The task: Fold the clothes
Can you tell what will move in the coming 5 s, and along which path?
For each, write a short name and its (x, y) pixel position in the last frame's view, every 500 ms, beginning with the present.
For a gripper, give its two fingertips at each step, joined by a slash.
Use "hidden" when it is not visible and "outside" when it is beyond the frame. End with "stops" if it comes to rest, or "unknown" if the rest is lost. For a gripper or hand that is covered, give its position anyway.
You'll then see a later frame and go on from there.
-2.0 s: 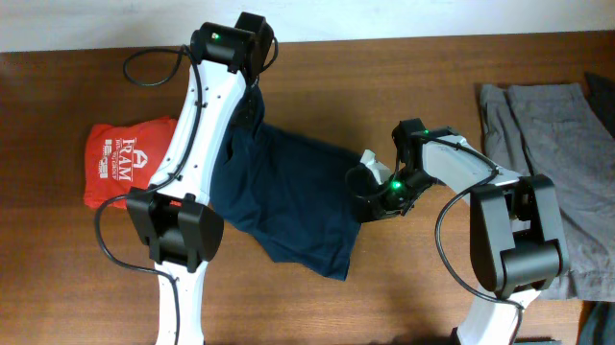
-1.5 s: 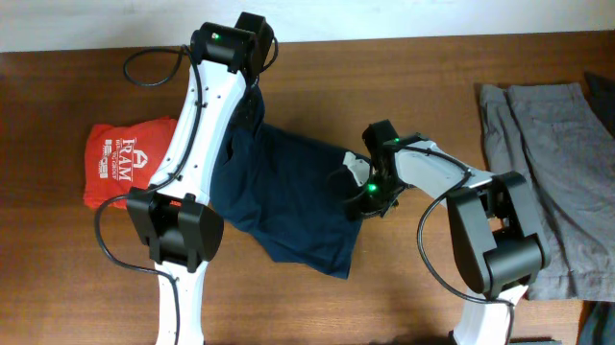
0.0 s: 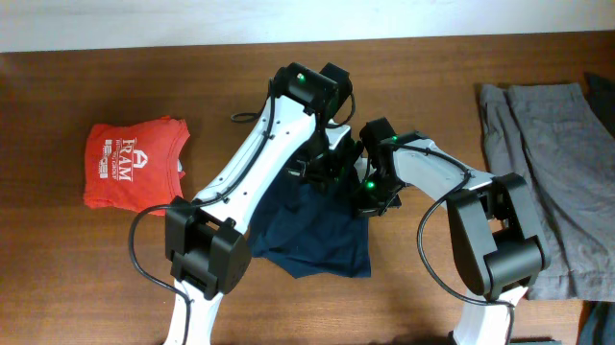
navy blue shorts: (313, 215) (320, 216) (325, 217) (325, 217) (325, 219) (325, 221) (330, 223) stops
robot's left gripper: (324, 193)/(326, 193) (325, 190)/(327, 191) (349, 202)/(362, 206) (315, 192)/(331, 198) (295, 169)/(302, 171) (297, 183)/(303, 184) (274, 157)/(281, 157) (296, 207)/(299, 207) (266, 189)/(271, 189) (275, 216)/(280, 217) (280, 264)/(284, 265)
robot's right gripper: (356, 216)/(356, 216) (407, 187)/(412, 188) (424, 179)/(430, 180) (407, 181)/(415, 182) (351, 213)/(354, 212) (375, 256)/(376, 256) (383, 202)/(385, 202) (369, 228)/(372, 227) (359, 247)/(360, 247) (359, 261)/(359, 261) (358, 241)/(358, 240)

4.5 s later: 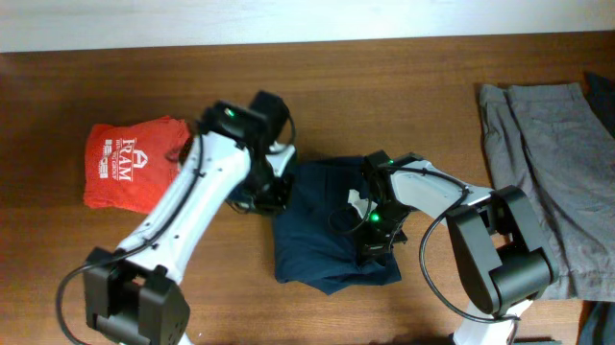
navy blue shorts: (330, 223) (330, 223) (330, 223) (330, 223) (330, 223) (330, 223) (328, 221) (318, 208) (213, 147) (162, 152) (130, 157)
robot's left gripper: (275, 216)/(280, 217) (280, 264)/(284, 265) (275, 275)/(278, 276) (275, 275)/(278, 275) (269, 246)/(277, 247) (237, 203)/(272, 196) (273, 226)/(301, 213) (291, 217)/(292, 217) (169, 144)/(170, 143) (97, 161)/(102, 156) (80, 189)/(92, 176)
robot's right gripper: (359, 261)/(359, 261) (358, 241)/(358, 240) (346, 203)/(347, 203) (390, 177)/(391, 177) (405, 146)/(406, 146) (404, 147)/(406, 147) (396, 152)/(400, 152) (386, 156)/(410, 154) (385, 156)/(411, 154) (385, 157)/(411, 155) (386, 161)/(412, 159)

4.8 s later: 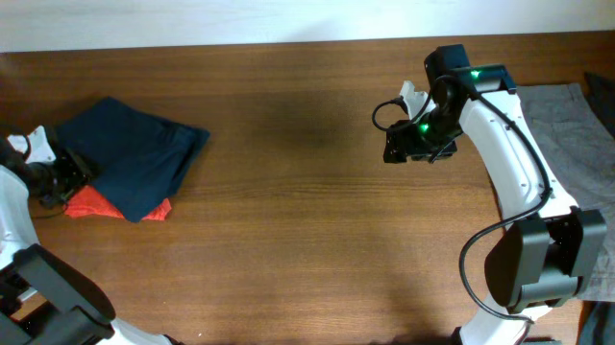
robot's left gripper: (89, 182)/(103, 170) (50, 162)/(50, 161) (88, 194)/(88, 194) (75, 120)/(102, 113) (111, 149)/(180, 168) stops
robot's right gripper: (386, 159)/(412, 157) (385, 161)/(413, 159) (377, 159)/(402, 160) (384, 121)/(416, 116) (423, 157)/(477, 134) (419, 150)/(473, 130) (424, 128)/(484, 89) (408, 227)/(455, 193) (396, 253)/(438, 228) (394, 247)/(437, 224) (394, 247)/(437, 224)

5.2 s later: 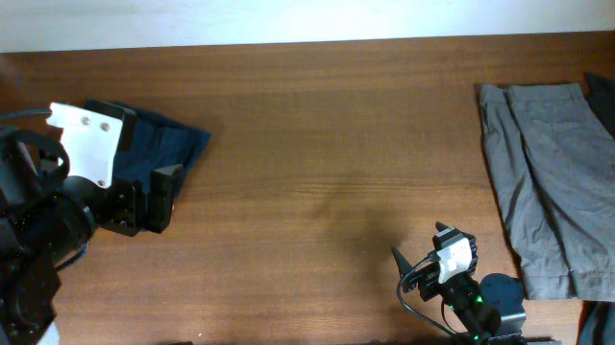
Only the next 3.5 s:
robot's left gripper: (112, 151)/(180, 171) (113, 114)/(182, 137) (148, 179)/(209, 200) (169, 212)/(223, 230) (174, 212)/(226, 228) stops

